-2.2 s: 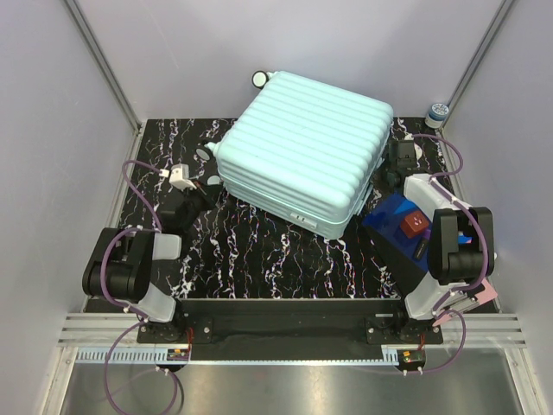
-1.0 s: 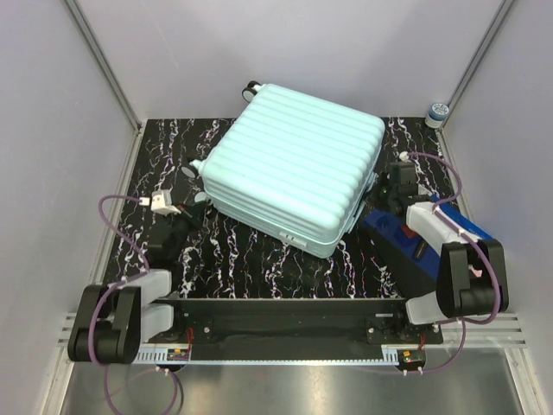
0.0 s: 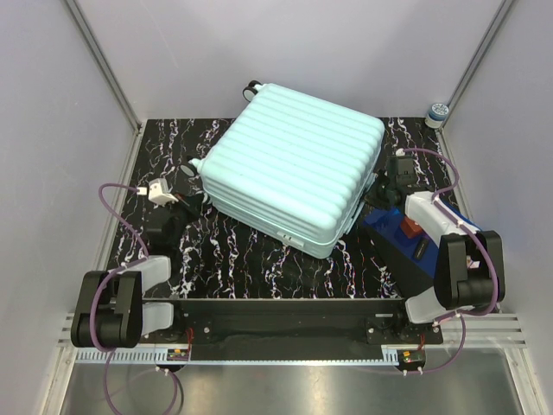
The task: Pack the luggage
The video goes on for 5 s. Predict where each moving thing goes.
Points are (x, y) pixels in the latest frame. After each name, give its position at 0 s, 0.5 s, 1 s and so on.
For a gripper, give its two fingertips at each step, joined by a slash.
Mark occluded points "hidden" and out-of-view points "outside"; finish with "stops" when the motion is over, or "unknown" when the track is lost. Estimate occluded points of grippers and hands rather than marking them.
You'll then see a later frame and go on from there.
robot's left gripper: (199, 193)/(199, 193) (200, 194)/(200, 194) (202, 199)/(202, 199) (203, 203)/(203, 203) (204, 207)/(204, 207) (204, 209)/(204, 209) (190, 214)/(206, 208) (170, 200)/(187, 192) (162, 153)/(176, 145) (191, 163)/(201, 153) (204, 162)/(206, 160)
robot's right gripper: (364, 200)/(364, 200) (365, 192)/(365, 192) (361, 175)/(376, 183) (392, 145)/(420, 160) (265, 160)/(294, 152) (179, 167)/(200, 147) (179, 175)/(199, 156) (210, 160)/(238, 144) (280, 153)/(312, 147) (288, 162)/(321, 157) (296, 162)/(329, 158)

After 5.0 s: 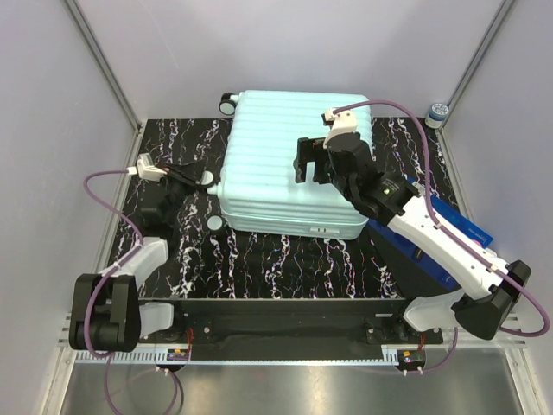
mint green hard-shell suitcase: (295, 163) (309, 169) (314, 169) (318, 169) (319, 169) (319, 169) (319, 169) (321, 169) stops
robot's left gripper: (204, 162)/(206, 160) (228, 182)/(229, 180) (252, 197)/(254, 196) (224, 209)/(241, 201) (194, 214)/(213, 202) (196, 222)/(217, 213) (199, 223)/(221, 216) (212, 226)/(232, 226) (227, 231)/(244, 237) (246, 242)/(264, 253) (258, 244)/(276, 255)
robot's right gripper: (296, 162)/(329, 158) (286, 172)/(316, 164) (259, 211)/(281, 191) (248, 240)/(262, 212) (238, 247)/(252, 217) (243, 250)/(252, 218) (252, 239)/(258, 213) (251, 239)/(259, 213) (242, 216)/(257, 195) (255, 190)/(255, 190) (256, 190)/(256, 190)

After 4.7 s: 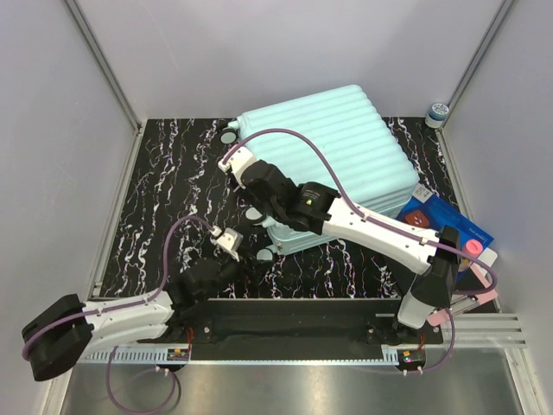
robot's left gripper: (254, 248)/(272, 260) (261, 245)/(279, 257) (264, 246)/(282, 254) (271, 238)/(285, 243) (277, 240)/(281, 241) (279, 241)/(279, 241) (268, 240)/(268, 240) (260, 237)/(260, 237) (255, 230)/(255, 230) (255, 227)/(255, 227) (251, 224)/(251, 224)
robot's right gripper: (256, 189)/(256, 189) (256, 191)/(256, 191) (257, 194)/(257, 194) (259, 197)/(259, 197) (262, 199)/(262, 199) (263, 200)/(263, 200) (259, 206)/(260, 205) (243, 228)/(256, 203) (238, 237)/(247, 208) (240, 235)/(245, 204) (241, 228)/(244, 199)

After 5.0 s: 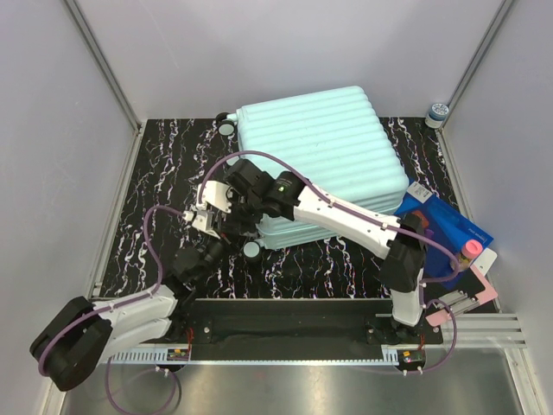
mint green hard-shell suitcase: (318, 166) (318, 166) (318, 166) (321, 163) (325, 160) (329, 158) stops
robot's left gripper: (251, 224)/(251, 224) (245, 224)/(249, 225) (238, 224)/(248, 226) (234, 227)/(246, 228) (248, 249)/(262, 253) (249, 238)/(266, 245) (255, 234)/(270, 240) (252, 225)/(266, 231) (247, 222)/(262, 227) (200, 225)/(225, 219) (199, 197)/(225, 190)
robot's right gripper: (241, 229)/(244, 198) (243, 227)/(245, 205) (243, 225)/(246, 205) (242, 223)/(248, 203) (242, 210)/(250, 191) (245, 207)/(255, 189) (246, 205)/(258, 187) (246, 205)/(259, 187) (245, 204)/(261, 188) (259, 195)/(284, 181) (324, 170)/(358, 170)

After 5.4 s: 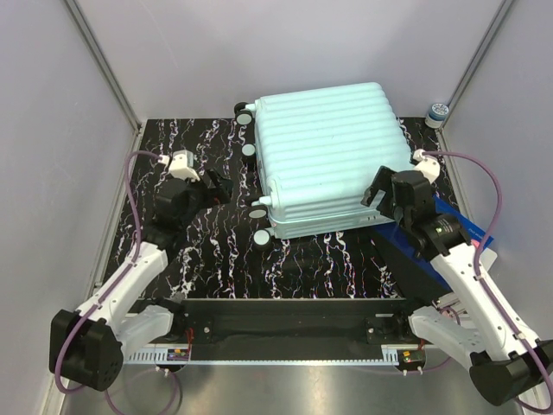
mint green hard-shell suitcase: (333, 160) (333, 160) (333, 160) (333, 160) (333, 160) (328, 162) (310, 159) (296, 154) (293, 152) stops
robot's left gripper: (207, 185)/(232, 181) (228, 182)/(250, 192) (254, 194)/(270, 214) (256, 193)/(274, 212) (261, 195)/(273, 208) (260, 205)/(271, 218) (259, 221)/(271, 235) (271, 229)/(281, 241) (305, 251)/(305, 251) (270, 233)/(290, 255) (185, 181)/(214, 177)
robot's right gripper: (368, 191)/(398, 203) (373, 205)/(401, 219) (371, 215)/(399, 229) (366, 216)/(393, 230) (364, 218)/(391, 231) (360, 218)/(387, 231) (354, 209)/(382, 220) (351, 193)/(379, 203) (345, 190)/(372, 196) (342, 195)/(367, 202) (284, 226)/(308, 227)

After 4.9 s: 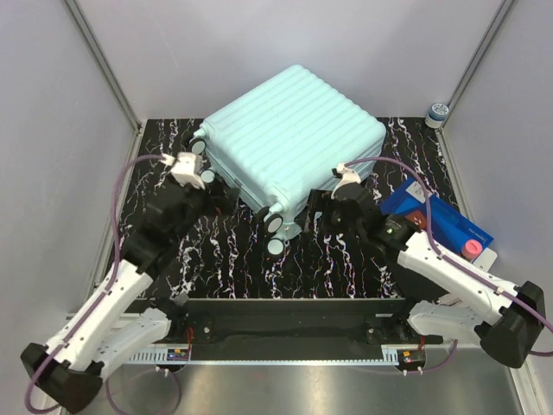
mint green hard-shell suitcase: (292, 150) (292, 150) (292, 150) (292, 150) (295, 151) (306, 158) (312, 163) (312, 163) (312, 163) (311, 162) (305, 156)
robot's left gripper: (209, 186)/(239, 189) (178, 185)/(203, 176) (184, 186)/(208, 178) (182, 185)/(205, 177) (180, 185)/(204, 177) (189, 183)/(214, 178) (206, 168)/(234, 168) (206, 177)/(234, 178) (215, 183)/(235, 184) (214, 184)/(234, 185) (211, 203)/(226, 202)
robot's right gripper: (297, 219)/(321, 220) (255, 234)/(282, 236) (250, 213)/(278, 222) (252, 210)/(273, 218) (261, 213)/(282, 220) (309, 223)/(332, 229) (328, 228)/(351, 233) (329, 228)/(352, 232) (328, 226)/(351, 231) (325, 228)/(346, 231) (328, 221)/(347, 224)

